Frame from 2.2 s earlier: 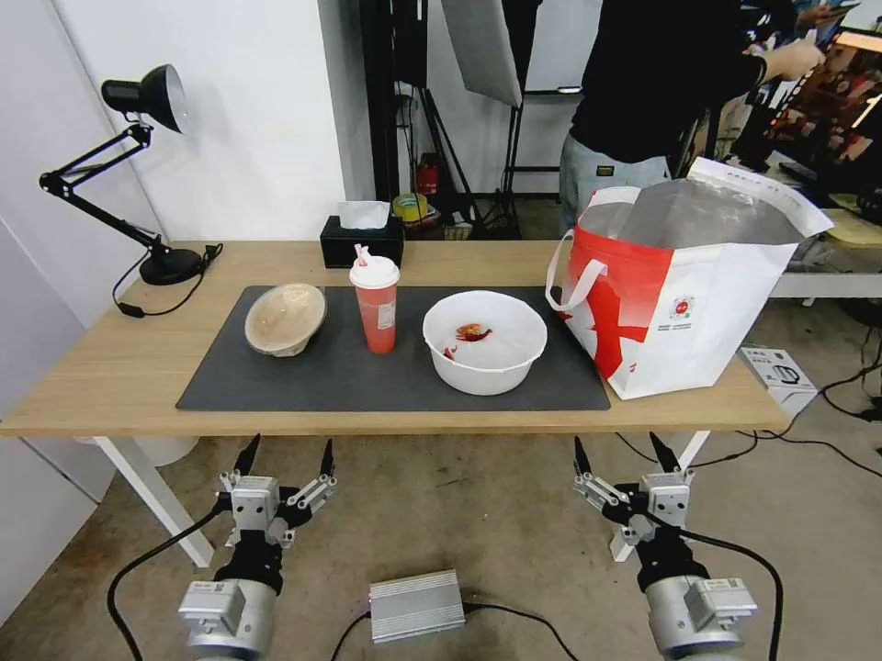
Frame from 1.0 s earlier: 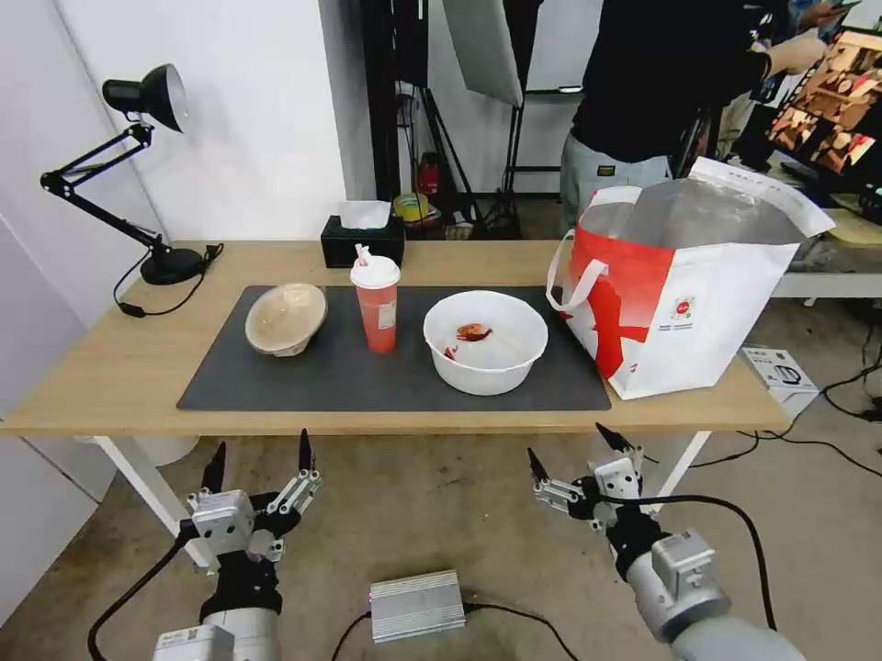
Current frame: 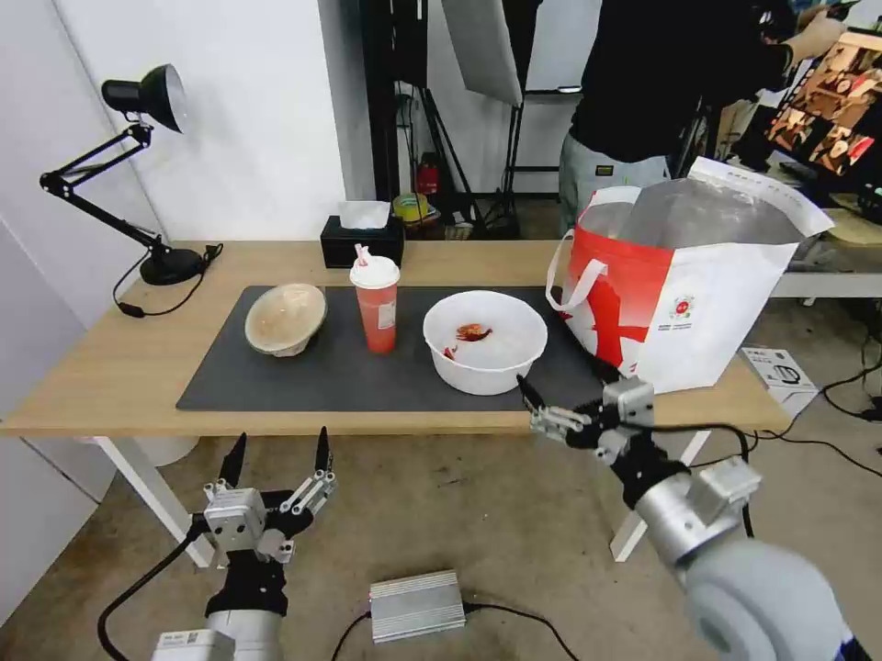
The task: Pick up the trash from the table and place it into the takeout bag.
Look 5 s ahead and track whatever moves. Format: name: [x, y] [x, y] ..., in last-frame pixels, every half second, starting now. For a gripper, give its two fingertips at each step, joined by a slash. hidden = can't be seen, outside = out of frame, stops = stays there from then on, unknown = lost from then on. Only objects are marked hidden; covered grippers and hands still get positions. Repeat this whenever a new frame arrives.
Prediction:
robot's right gripper: [588, 354]/[520, 377] [569, 313]/[506, 352] [505, 270]/[460, 322] [472, 280]/[436, 333] [475, 307]/[446, 360] [483, 317]/[460, 371] [486, 326]/[466, 380] [481, 341]/[465, 395] stops

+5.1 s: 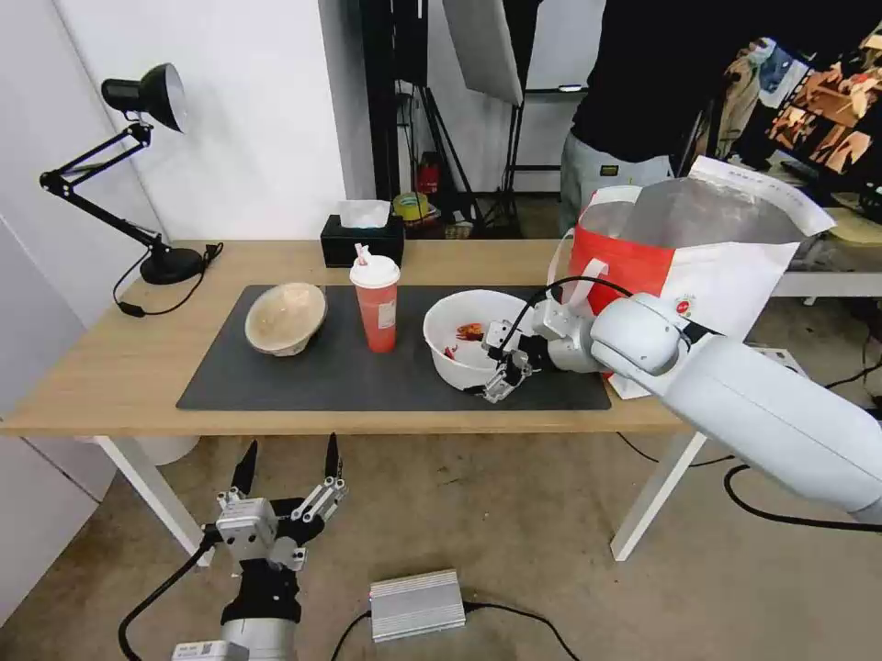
white plastic bowl: [484, 342] [484, 342] [488, 337] [497, 335] [498, 324] [488, 293] [471, 257] [456, 224] [453, 193] [493, 172] [532, 151]
robot's right gripper: [482, 340]/[467, 391] [483, 343]/[469, 386] [477, 362]/[472, 377] [477, 370]/[476, 370] [472, 356]/[472, 356] [457, 340]/[457, 341] [439, 289]/[439, 289] [416, 266]/[416, 266] [420, 234]/[420, 235] [439, 222]/[438, 223] [483, 194]/[483, 194]

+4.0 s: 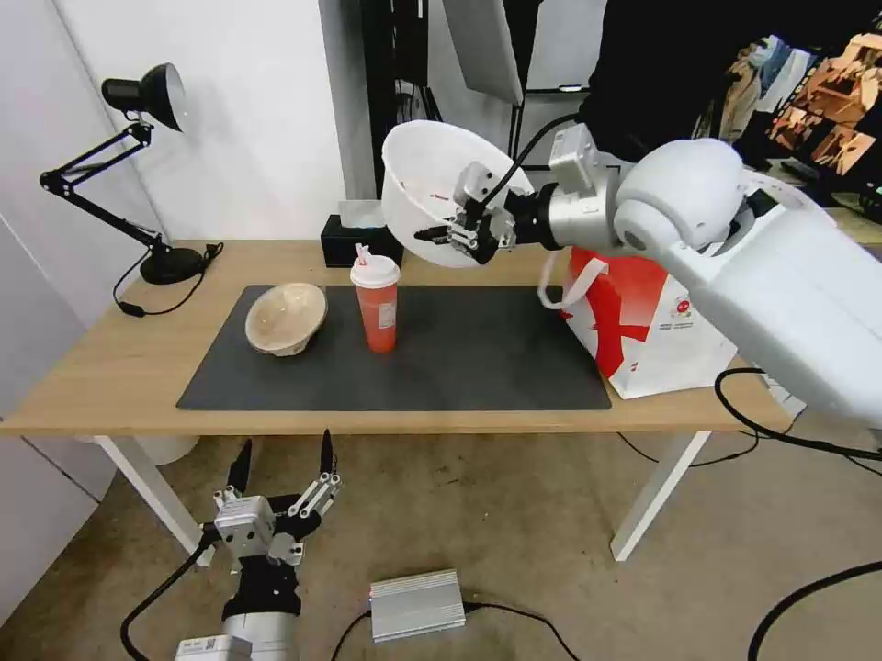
white plastic bowl: [453, 193] [493, 172] [532, 151] [573, 134] [618, 144] [646, 158] [653, 170] [649, 189] [645, 206] [630, 231] hidden
robot's right gripper: [420, 234]/[420, 235] [439, 222]/[438, 223] [483, 194]/[483, 194] [527, 170]/[527, 170] [575, 183]/[575, 183] [611, 185]/[611, 185] [614, 183]/[614, 183] [611, 192]/[611, 193] [612, 200]/[612, 200] [605, 202]/[601, 203] [621, 198]/[592, 208]

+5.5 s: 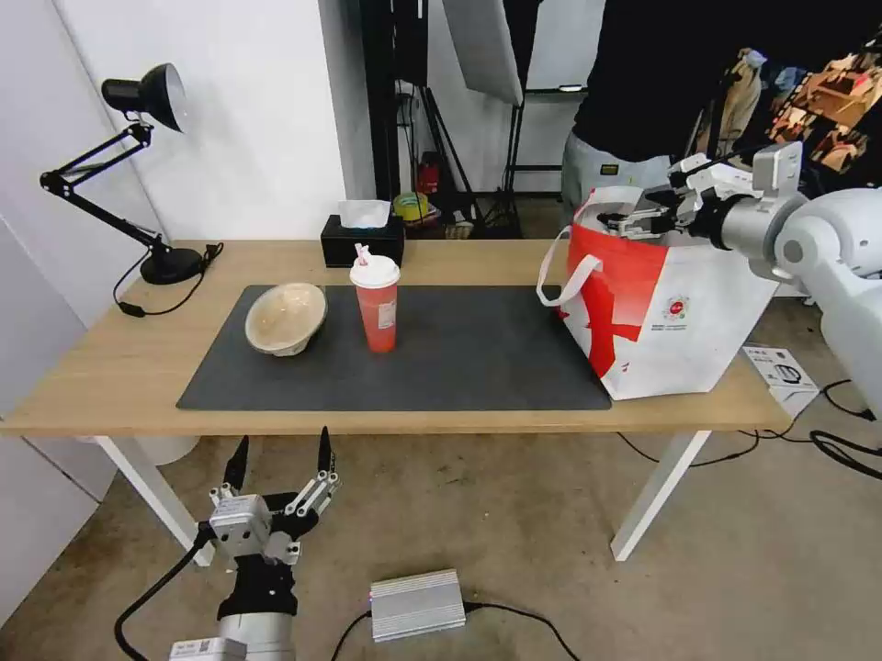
robot's left gripper: [245, 443]/[327, 432] [242, 442]/[325, 431] [239, 442]/[323, 430] [231, 439]/[316, 426] [226, 437]/[312, 423] [222, 436]/[309, 420] [220, 438]/[307, 423] stops
robot's right gripper: [650, 196]/[601, 216] [658, 194]/[608, 216] [672, 142]/[612, 162] [691, 120]/[609, 134] [682, 229]/[599, 228] [636, 324]/[558, 326] [627, 376]/[547, 379] [623, 416]/[546, 416] [617, 439]/[540, 440] [617, 436]/[540, 437] [571, 370]/[500, 390]

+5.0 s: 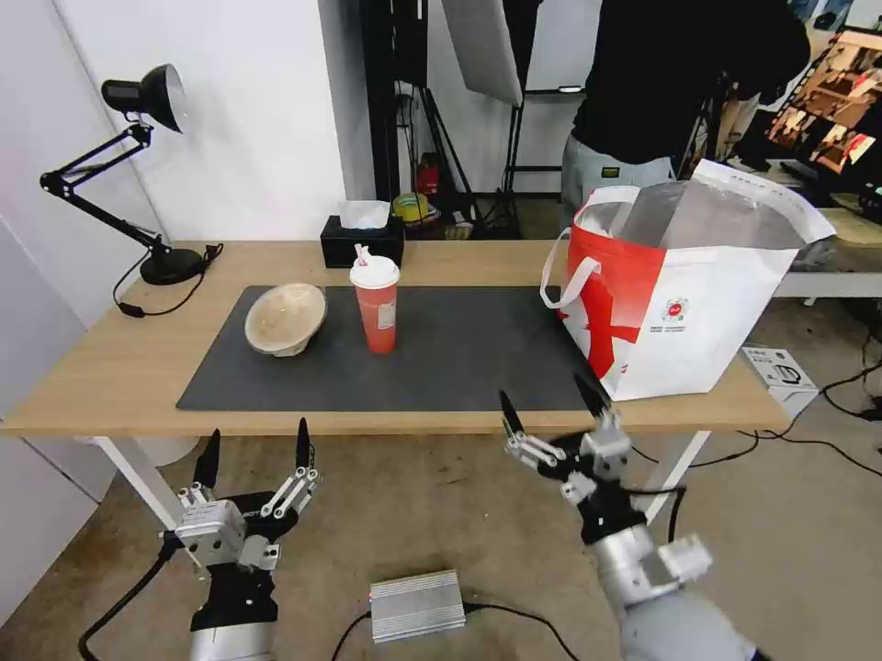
robot's left gripper: [215, 438]/[304, 424] [217, 437]/[306, 424] [217, 439]/[306, 427] [214, 440]/[303, 427] [216, 440]/[305, 427] [220, 446]/[307, 433] [222, 455]/[307, 441] [220, 454]/[306, 441] [221, 453]/[307, 440] [225, 454]/[310, 441] [230, 455]/[314, 442]
robot's right gripper: [571, 370]/[500, 390] [504, 344]/[441, 388] [451, 327]/[392, 369] [440, 330]/[382, 359] [448, 314]/[388, 340] [424, 303]/[364, 322] [409, 292]/[351, 302] [402, 294]/[346, 303] [407, 296]/[352, 304] [403, 288]/[350, 295] [398, 291]/[346, 298]

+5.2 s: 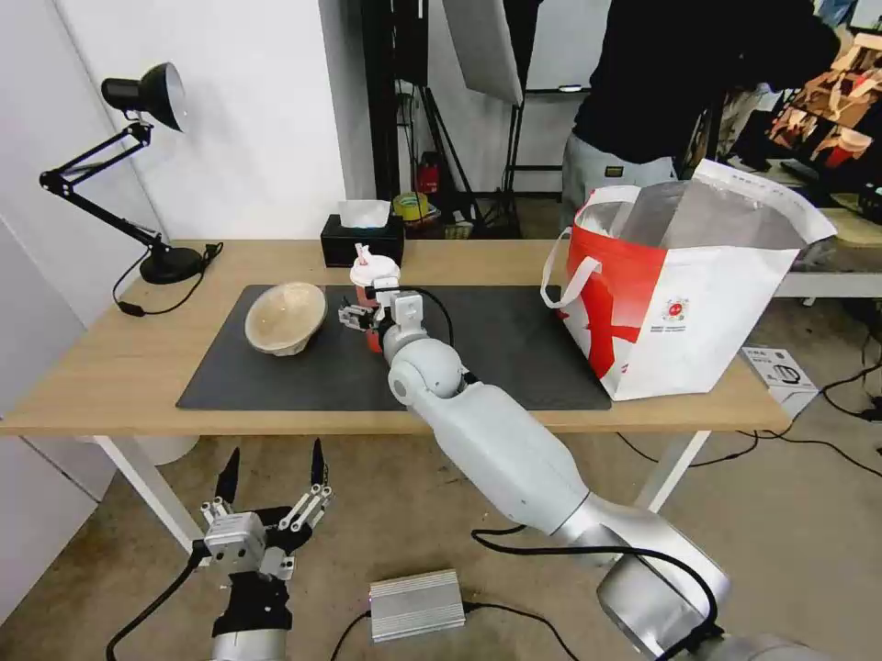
red cup with white lid: [376, 302] [361, 299] [368, 287] [398, 239] [447, 199] [506, 139] [578, 129] [641, 121] [680, 120] [677, 167] [679, 182]
robot's left gripper: [236, 456]/[320, 444] [234, 458]/[318, 446] [232, 457]/[316, 445] [217, 450]/[305, 438] [214, 448]/[303, 435] [211, 447]/[300, 434] [218, 448]/[306, 435] [225, 447]/[311, 434] stops
robot's right gripper: [395, 294]/[344, 301] [374, 307]/[348, 310] [367, 293]/[362, 293] [399, 250]/[397, 250] [444, 207]/[441, 207] [506, 148]/[503, 148] [573, 147]/[570, 146] [629, 146]/[626, 146] [670, 136]/[667, 136] [662, 197]/[659, 197] [680, 188]/[677, 188]

